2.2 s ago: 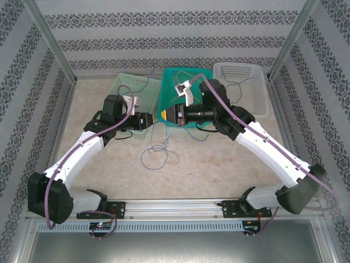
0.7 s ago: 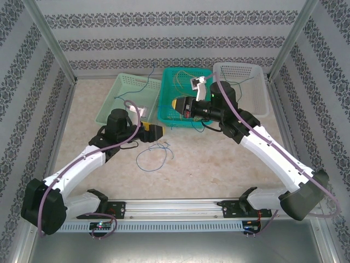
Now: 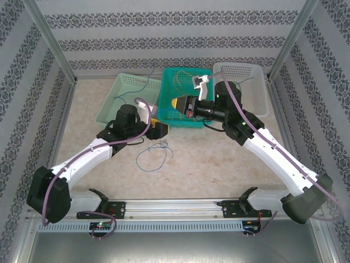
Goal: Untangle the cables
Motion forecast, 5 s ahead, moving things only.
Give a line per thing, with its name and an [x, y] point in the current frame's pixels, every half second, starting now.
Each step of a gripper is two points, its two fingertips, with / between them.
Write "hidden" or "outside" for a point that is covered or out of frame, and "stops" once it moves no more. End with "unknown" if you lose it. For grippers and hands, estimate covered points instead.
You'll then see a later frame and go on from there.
light blue cable: [162, 145] [157, 136] [143, 127] [141, 124] [145, 119] [143, 117] [141, 116] [138, 115] [86, 68] [115, 78] [122, 98]
light blue cable: [152, 157] [151, 154] [146, 148] [147, 148] [149, 145] [145, 144] [148, 142] [151, 140] [166, 152] [182, 154] [180, 152]
short dark blue cable: [188, 116] [182, 124] [177, 138] stops
robot's left gripper: [160, 123]/[169, 127] [154, 111]/[154, 111] [140, 106]/[140, 106] [133, 98]/[133, 98] [135, 97]/[135, 97] [134, 94]/[134, 94] [133, 94]/[133, 94] [123, 87]/[124, 87] [79, 40]/[80, 39] [93, 41]/[94, 40] [110, 73]/[112, 72]
robot's right gripper: [173, 102]/[173, 102] [191, 110]/[191, 110] [197, 117]/[197, 117] [195, 116]/[207, 117] [171, 139]/[180, 137] [157, 147]/[165, 144] [152, 135]/[154, 134] [161, 137]/[161, 137] [193, 144]/[193, 144] [197, 145]/[198, 145] [195, 138]/[195, 138]

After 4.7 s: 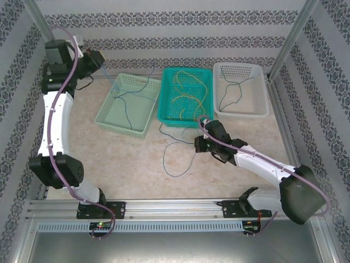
light blue cable: [124, 89] [121, 104] [125, 113] [127, 114] stops
light blue cable: [181, 153] [180, 151] [177, 144] [172, 124] [164, 92] [160, 82] [156, 79] [149, 82] [138, 94] [126, 107] [126, 109]
robot's left gripper: [102, 57]/[103, 56] [118, 84]/[120, 83] [125, 107]/[134, 101] [115, 101]/[134, 97] [106, 112]/[125, 111] [143, 103]/[157, 111] [163, 99]/[168, 103] [145, 76]/[145, 76] [135, 77]/[135, 77] [133, 95]/[133, 95] [129, 105]/[142, 103]
robot's right gripper: [196, 142]/[196, 142] [194, 137]/[194, 137] [188, 126]/[188, 126] [179, 108]/[179, 108] [176, 80]/[176, 80] [166, 74]/[166, 74] [161, 71]/[161, 71] [165, 74]/[173, 80] [172, 114]/[184, 120] [183, 132]/[194, 134] [188, 140]/[200, 143]

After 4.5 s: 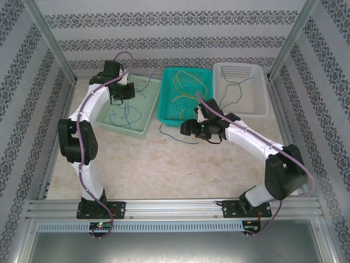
short dark blue cable: [177, 138] [177, 138] [177, 138] [177, 138] [177, 138] [177, 138] [176, 138] [170, 129] [161, 116] [150, 105] [139, 96]
robot's left gripper: [133, 95]/[133, 95] [129, 105]/[142, 103] [120, 94]/[138, 92] [116, 107]/[134, 105] [115, 106]/[134, 104] [115, 109]/[134, 107] [115, 108]/[134, 106] [114, 110]/[133, 108] [110, 112]/[129, 109] [102, 114]/[122, 109] [102, 117]/[121, 112]
robot's right gripper: [182, 131]/[194, 134] [188, 140]/[200, 143] [191, 143]/[201, 144] [192, 141]/[198, 141] [192, 141]/[198, 141] [193, 144]/[199, 145] [195, 144]/[197, 145] [196, 142]/[196, 142] [190, 127]/[190, 127] [168, 106]/[168, 106] [152, 106]/[152, 106]

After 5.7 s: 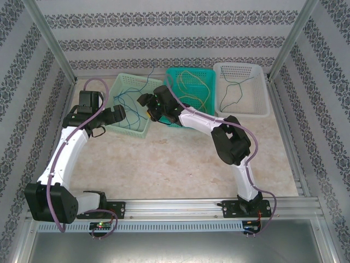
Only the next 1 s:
robot's left gripper: [102, 118]/[121, 113] [96, 122]/[116, 116] [89, 133]/[109, 130]
robot's right gripper: [140, 102]/[146, 112] [159, 98]/[175, 103] [226, 126]/[246, 126]

